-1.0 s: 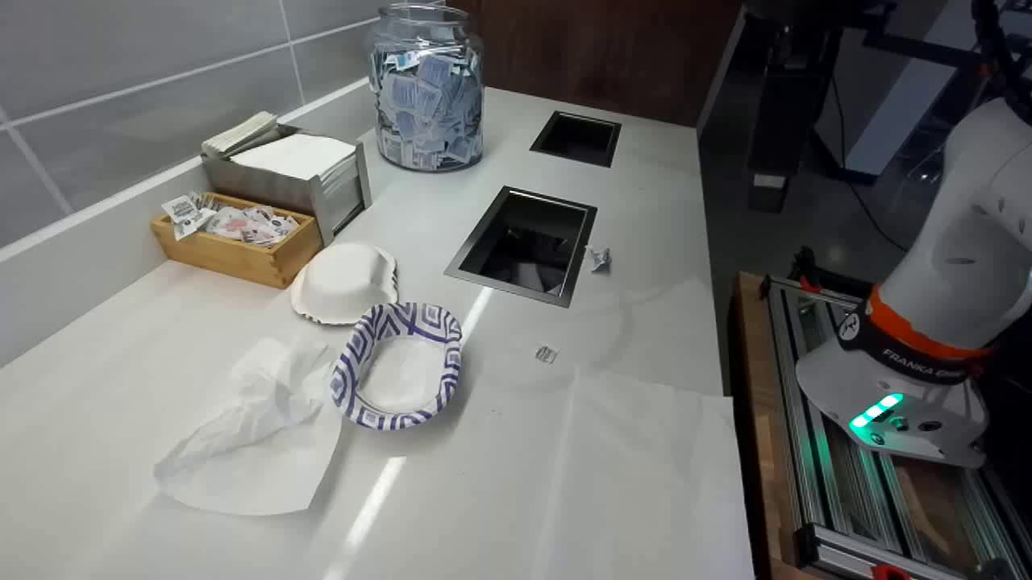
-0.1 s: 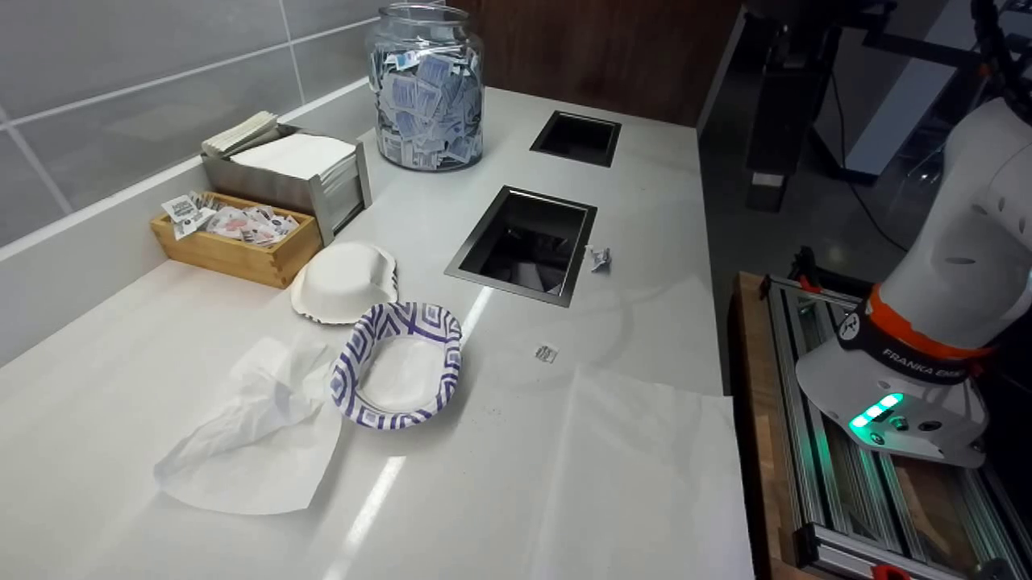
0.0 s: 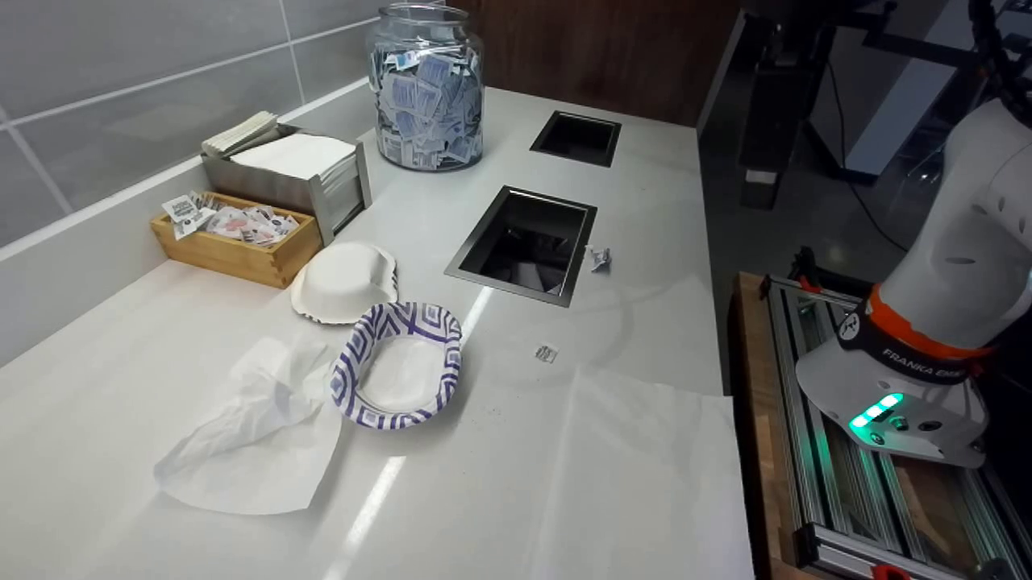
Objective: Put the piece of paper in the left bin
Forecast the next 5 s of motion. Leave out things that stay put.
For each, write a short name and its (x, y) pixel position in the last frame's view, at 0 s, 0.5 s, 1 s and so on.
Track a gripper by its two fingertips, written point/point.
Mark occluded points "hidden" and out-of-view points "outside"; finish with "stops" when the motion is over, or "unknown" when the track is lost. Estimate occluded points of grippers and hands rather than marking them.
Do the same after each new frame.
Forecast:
gripper: (777, 139)/(755, 201) (756, 154)/(720, 199) (763, 169)/(726, 209) (749, 161)/(708, 201) (686, 169)/(650, 205) (660, 159)/(622, 188) (657, 169)/(616, 191) (635, 203)/(596, 222) (640, 236)/(602, 257) (627, 240)/(590, 261) (625, 242)/(588, 263)

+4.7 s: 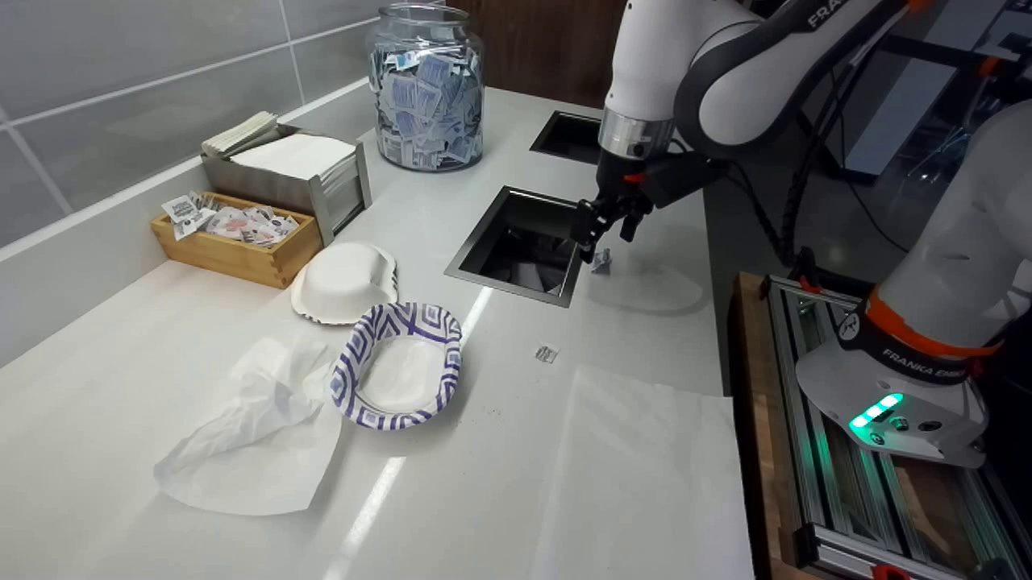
small crumpled paper packet: (598, 259) (599, 259) (601, 259) (601, 260) (601, 261) (600, 263) (601, 265) (602, 265) (603, 264) (590, 224) (564, 228)
gripper: (623, 239)/(587, 260) (624, 245)/(590, 265) (613, 256)/(599, 264) (606, 263)/(604, 264) (611, 258)/(591, 269) (616, 240)/(578, 262) (618, 246)/(581, 268) (612, 258)/(591, 272) (602, 264)/(599, 266) (590, 236)/(588, 237) (573, 180)/(571, 181)

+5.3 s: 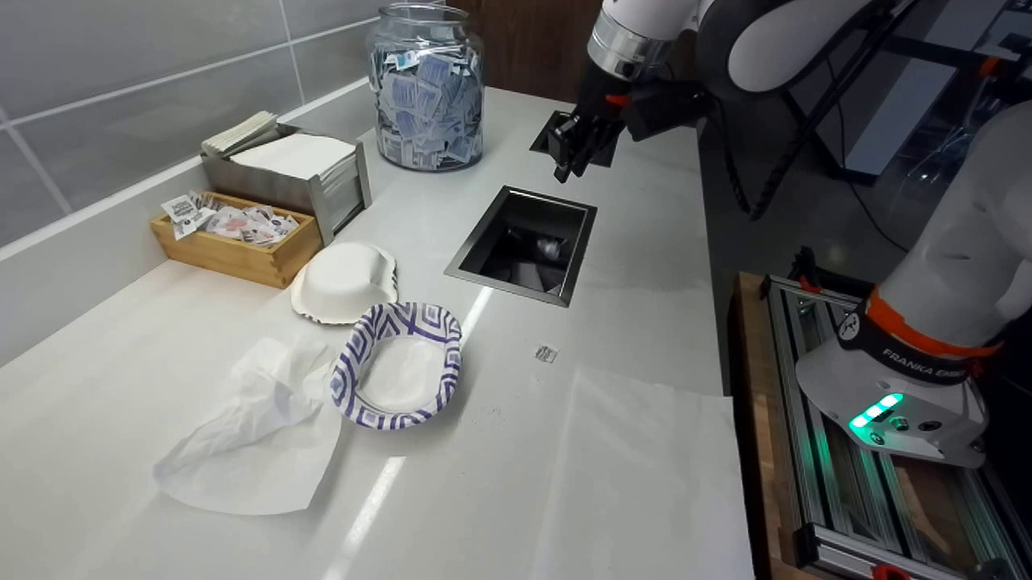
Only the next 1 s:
gripper: (574, 173)/(560, 179) (586, 161)/(548, 176) (615, 135)/(568, 151)

